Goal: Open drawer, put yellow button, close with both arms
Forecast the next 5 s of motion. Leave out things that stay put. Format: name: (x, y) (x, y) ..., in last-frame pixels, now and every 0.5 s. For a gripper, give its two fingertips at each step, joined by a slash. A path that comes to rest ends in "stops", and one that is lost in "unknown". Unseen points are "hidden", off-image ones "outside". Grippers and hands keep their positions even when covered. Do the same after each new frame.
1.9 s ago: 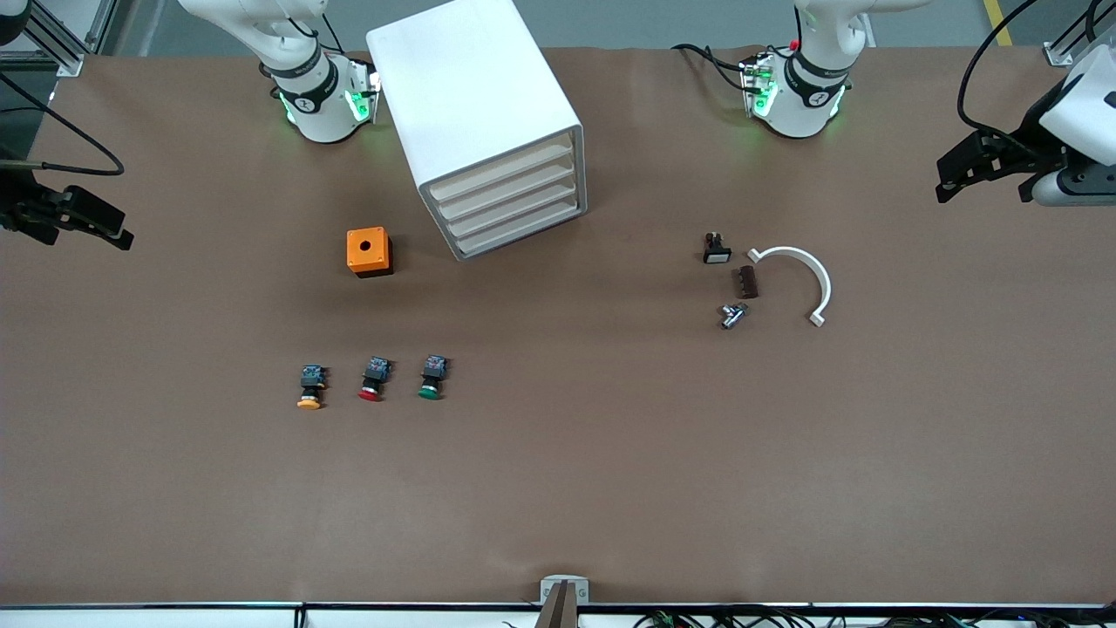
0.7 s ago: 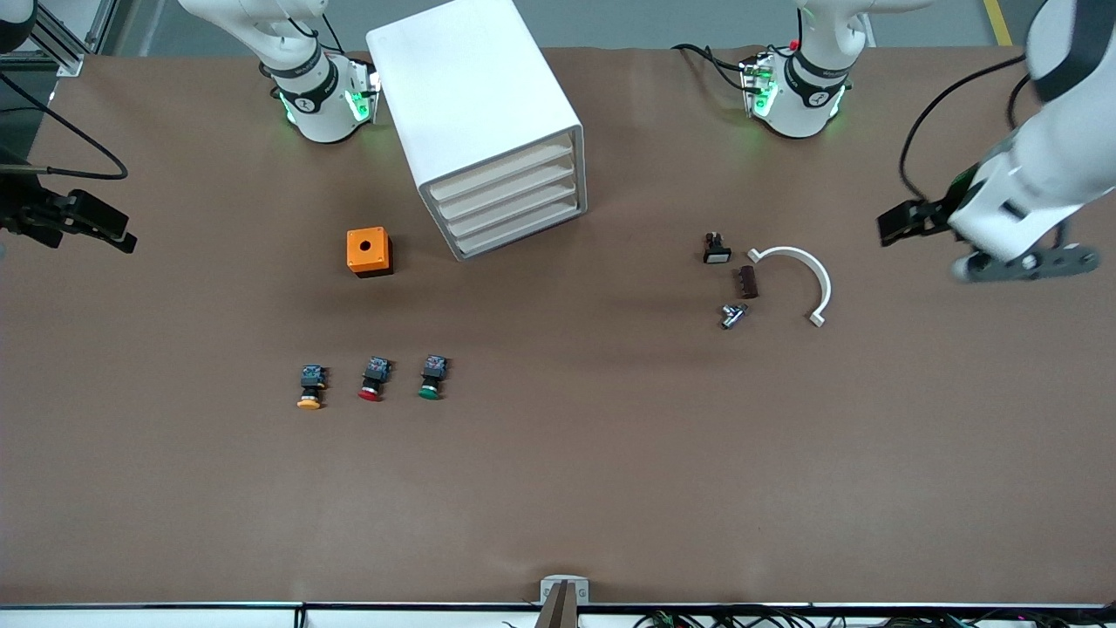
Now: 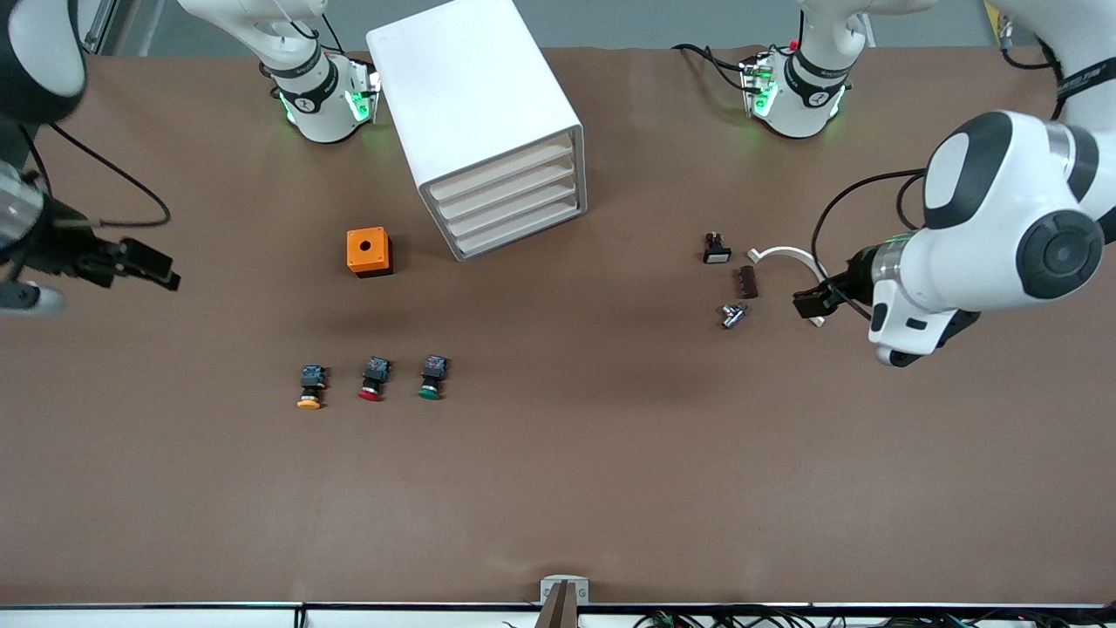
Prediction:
yellow push button: (312, 387) (312, 387) (312, 387) (312, 387) (312, 387) (312, 387) (310, 387) (308, 385) (302, 375) (315, 344) (354, 300)
white drawer: (474, 103) (474, 103) (474, 103) (474, 103) (474, 103) (474, 103) (474, 103) (483, 121) (502, 163) (506, 174) (506, 174)
robot's left gripper: (800, 299)/(849, 268) (739, 303)/(769, 255) (692, 252)/(707, 200) (631, 205)/(637, 167) (580, 200)/(577, 174) (535, 194)/(529, 171) (517, 174)/(511, 155) (515, 167)/(514, 164) (545, 224)/(544, 218) (561, 261)/(558, 229) (644, 297)/(648, 252)
robot's right gripper: (112, 281)/(174, 284) (179, 334)/(233, 337) (233, 362)/(282, 364) (272, 377)/(317, 379) (285, 377)/(328, 379) (289, 371)/(331, 373) (299, 369)/(326, 371) (302, 366)/(321, 367) (300, 354)/(320, 357) (308, 319)/(328, 328) (355, 270)/(374, 285)

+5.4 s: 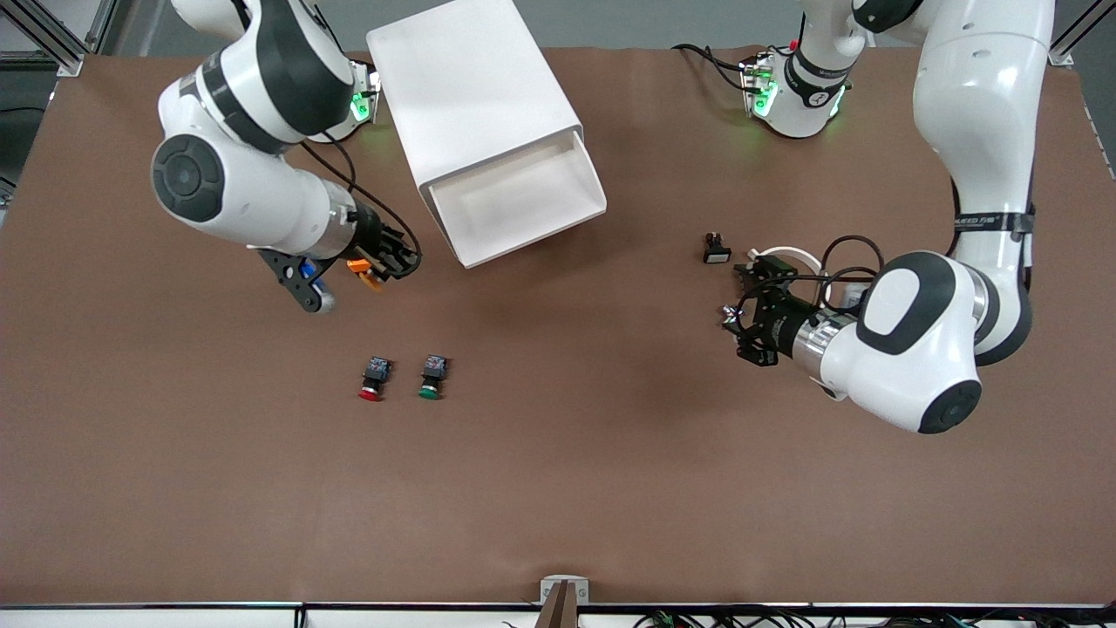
yellow push button: (382, 269) (450, 234) (500, 218) (516, 216) (521, 218) (521, 218) (521, 218) (521, 218) (517, 214) (506, 192) hidden
white drawer: (506, 174) (506, 174) (506, 174) (506, 174) (506, 174) (506, 174) (506, 174) (506, 174) (503, 169) (492, 144) (478, 112)
robot's left gripper: (725, 321)/(735, 268) (753, 318)/(782, 265) (766, 316)/(810, 274) (766, 322)/(817, 292) (751, 313)/(808, 293) (706, 307)/(762, 294) (643, 285)/(699, 280) (566, 266)/(618, 257) (542, 248)/(591, 233) (523, 225)/(570, 209) (512, 192)/(558, 177)
robot's right gripper: (400, 238)/(417, 256) (476, 208)/(488, 228) (523, 196)/(533, 216) (534, 191)/(543, 212) (515, 193)/(533, 237) (452, 249)/(466, 299) (371, 282)/(406, 317) (227, 299)/(272, 320) (116, 269)/(176, 279) (89, 249)/(150, 258) (94, 246)/(156, 253)

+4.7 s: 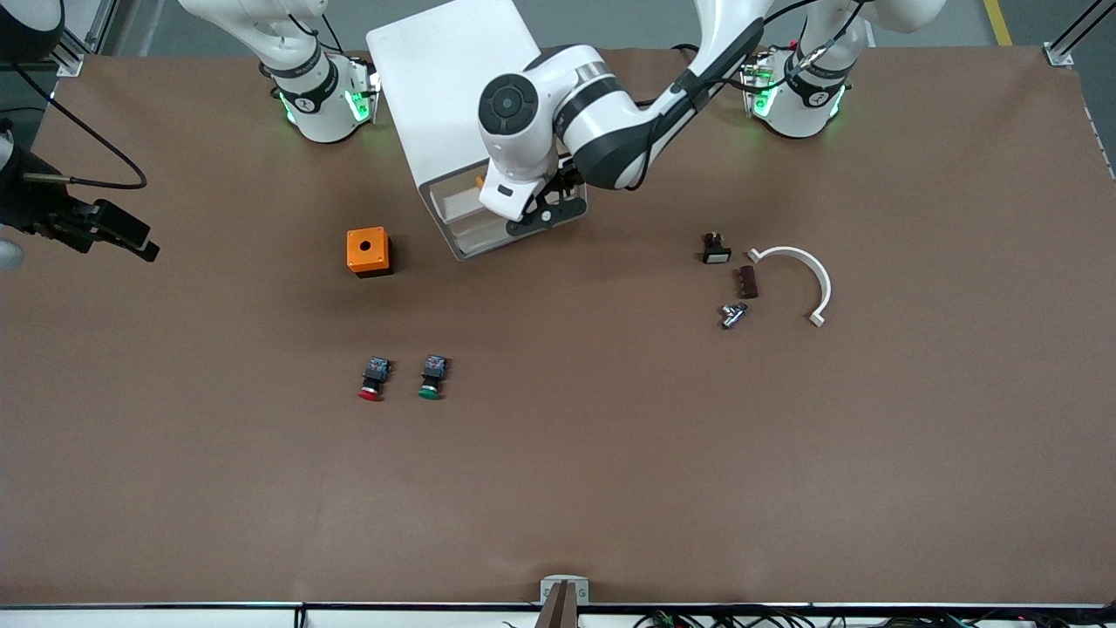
white drawer: (483, 124) (474, 103) stops
robot's left gripper: (517, 208)/(564, 192) (509, 186)/(555, 171) (513, 191)/(559, 175) (603, 286)/(650, 260) (743, 331)/(795, 303) (854, 321)/(911, 296) (939, 274)/(1006, 258) (965, 244)/(1039, 235) (945, 212)/(1022, 208) (951, 209)/(1027, 204) (947, 222)/(1023, 218)
robot's right gripper: (92, 247)/(153, 255) (93, 242)/(156, 248) (90, 241)/(153, 248) (89, 240)/(152, 248) (88, 241)/(150, 248) (78, 242)/(142, 247) (76, 241)/(140, 246) stops

